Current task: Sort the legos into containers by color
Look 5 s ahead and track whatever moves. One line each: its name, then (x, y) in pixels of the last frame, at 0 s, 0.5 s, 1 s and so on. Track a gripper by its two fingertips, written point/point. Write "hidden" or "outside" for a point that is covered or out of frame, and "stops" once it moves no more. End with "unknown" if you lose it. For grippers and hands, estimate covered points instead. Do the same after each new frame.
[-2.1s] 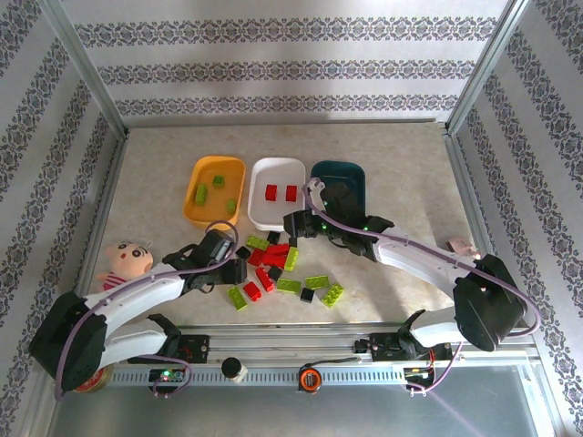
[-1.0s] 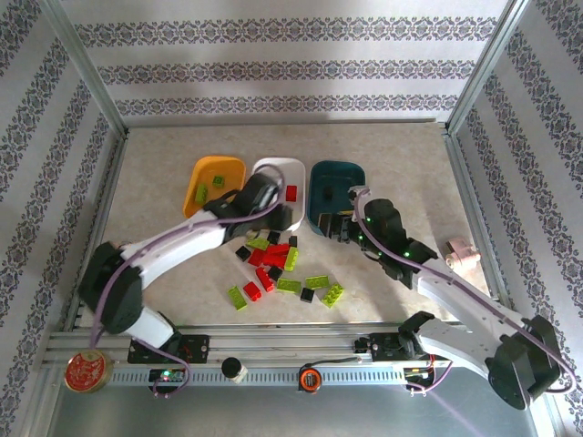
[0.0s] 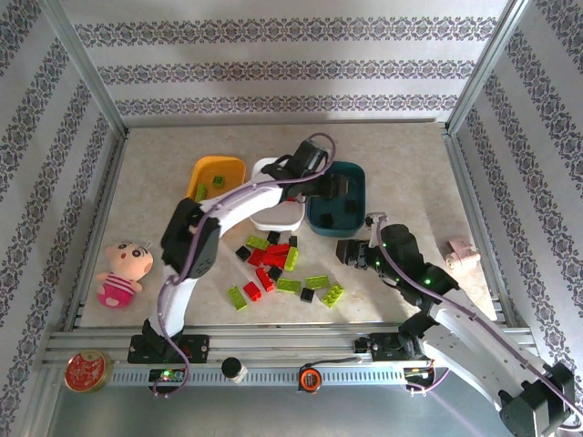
long green lego brick: (291, 259) (291, 259) (291, 259) (292, 259) (295, 259) hidden hidden (218, 199) (210, 208) stops
robot's left gripper: (324, 186)/(342, 187) (265, 212)/(288, 214) (227, 235)/(255, 238) (220, 239)/(249, 241) (219, 239)/(248, 240) (215, 240)/(245, 241) (205, 243)/(235, 243) (202, 248)/(232, 247) (204, 250)/(235, 250) (206, 250)/(237, 250) (201, 247)/(231, 246)
robot's right gripper: (338, 243)/(356, 242) (307, 269)/(325, 265) (284, 251)/(301, 251) (288, 254)/(300, 254) (289, 255)/(304, 254) (301, 254)/(308, 253) (244, 208)/(249, 206) (209, 186)/(223, 184) (240, 190)/(256, 188) (291, 274)/(308, 265) (279, 287)/(293, 269)

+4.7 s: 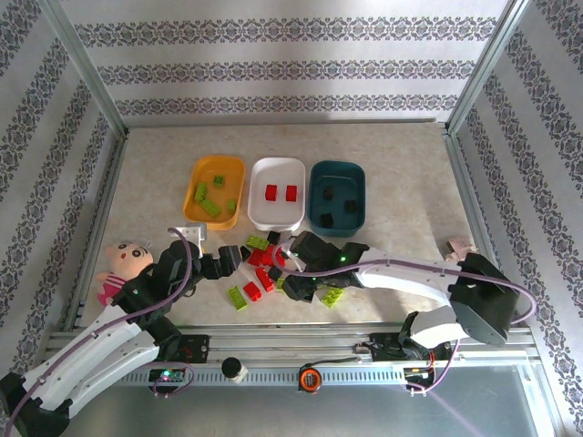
long green lego brick: (289, 286) hidden hidden hidden (275, 244) (241, 210) (219, 195) stops
robot's left gripper: (205, 249)/(236, 249) (199, 247)/(230, 246) (197, 248)/(229, 247) (198, 248)/(229, 247) (194, 247)/(225, 246) (188, 248)/(219, 246) (198, 256)/(227, 255) (222, 286)/(246, 290) (241, 281)/(264, 293) (243, 282)/(266, 295) (250, 287)/(262, 295)
robot's right gripper: (289, 286)/(305, 272) (279, 291)/(293, 271) (283, 295)/(292, 278) (285, 281)/(289, 274) (280, 252)/(285, 247) (217, 198)/(224, 195) (216, 184)/(233, 181) (251, 212)/(268, 208) (276, 216)/(293, 213) (282, 214)/(300, 211) (289, 209)/(306, 207)

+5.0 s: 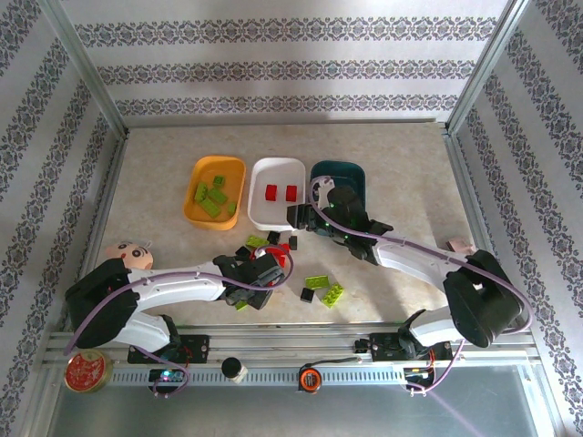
long red lego brick: (264, 280) (264, 280) (264, 280) (264, 280) (264, 280) (265, 262) (267, 229) (268, 196) (265, 203) stops
robot's left gripper: (250, 287)/(263, 295) (257, 223)/(271, 226) (275, 194)/(290, 194) (264, 182)/(288, 183) (212, 226)/(241, 226) (207, 232)/(236, 230) (206, 233)/(236, 232) (211, 240)/(240, 240) (211, 242)/(239, 241) (210, 245)/(237, 244) (211, 250)/(238, 249)
robot's right gripper: (289, 209)/(306, 207) (302, 213)/(320, 211) (313, 231)/(331, 229) (288, 266)/(304, 259) (266, 294)/(280, 283) (262, 288)/(272, 281) (274, 279)/(278, 275) (271, 197)/(276, 195) (263, 198)/(280, 194) (296, 261)/(314, 252) (326, 296)/(350, 293)

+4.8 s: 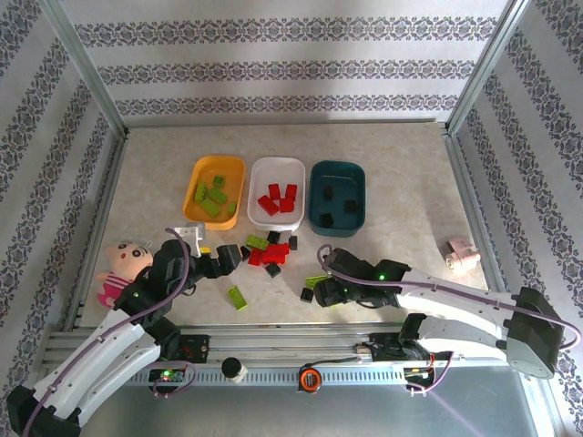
long green lego brick: (332, 295) (332, 295) (332, 295) hidden hidden hidden (225, 202) stops
robot's left gripper: (211, 250)/(238, 248) (211, 250)/(238, 249) (212, 250)/(239, 249) (211, 250)/(238, 248) (195, 244)/(224, 241) (191, 248)/(220, 244) (206, 260)/(233, 257) (221, 291)/(245, 291) (231, 296)/(254, 298) (242, 293)/(259, 299) (247, 286)/(257, 290)
robot's right gripper: (321, 292)/(342, 286) (324, 296)/(349, 295) (320, 296)/(342, 295) (336, 286)/(344, 285) (272, 223)/(279, 221) (211, 194)/(219, 191) (220, 196)/(237, 190) (264, 225)/(281, 220) (282, 222)/(299, 217) (288, 220)/(305, 216) (292, 218)/(309, 214)

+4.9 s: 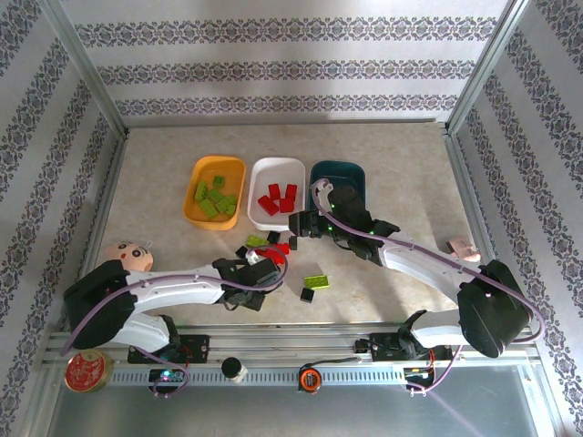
small black lego brick: (307, 295) (307, 295) (307, 295) (307, 295) hidden hidden hidden hidden hidden hidden (326, 199)
robot's left gripper: (246, 292)/(256, 296) (220, 217)/(231, 217) (207, 186)/(223, 183) (224, 183)/(249, 178) (218, 235)/(244, 231) (216, 238)/(242, 233) (216, 238)/(242, 234) (216, 242)/(241, 238) (216, 247)/(242, 242) (219, 249)/(242, 245) (233, 255)/(255, 257)
robot's right gripper: (291, 218)/(308, 215) (293, 216)/(310, 213) (304, 231)/(321, 228) (308, 260)/(326, 256) (304, 297)/(322, 288) (298, 302)/(315, 292) (300, 299)/(309, 292) (306, 222)/(317, 219) (323, 198)/(336, 200) (314, 193)/(334, 193) (313, 228)/(333, 226)

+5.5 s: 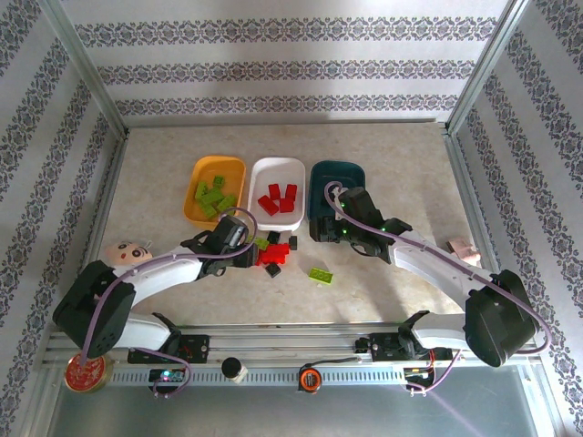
robot's left gripper: (233, 250)/(252, 252) (220, 250)/(239, 250) (221, 248)/(241, 247) (219, 244)/(235, 242) (223, 256)/(241, 254) (227, 258)/(233, 258) (301, 223)/(308, 224) (329, 192)/(346, 194) (280, 199)/(303, 200) (233, 235)/(261, 236) (226, 239)/(254, 240)
robot's right gripper: (313, 227)/(333, 225) (315, 226)/(334, 224) (315, 226)/(334, 224) (316, 226)/(336, 225) (319, 227)/(338, 225) (320, 231)/(339, 229) (345, 225)/(365, 226) (346, 235)/(367, 236) (319, 263)/(338, 258) (306, 278)/(325, 270) (310, 285)/(323, 277)

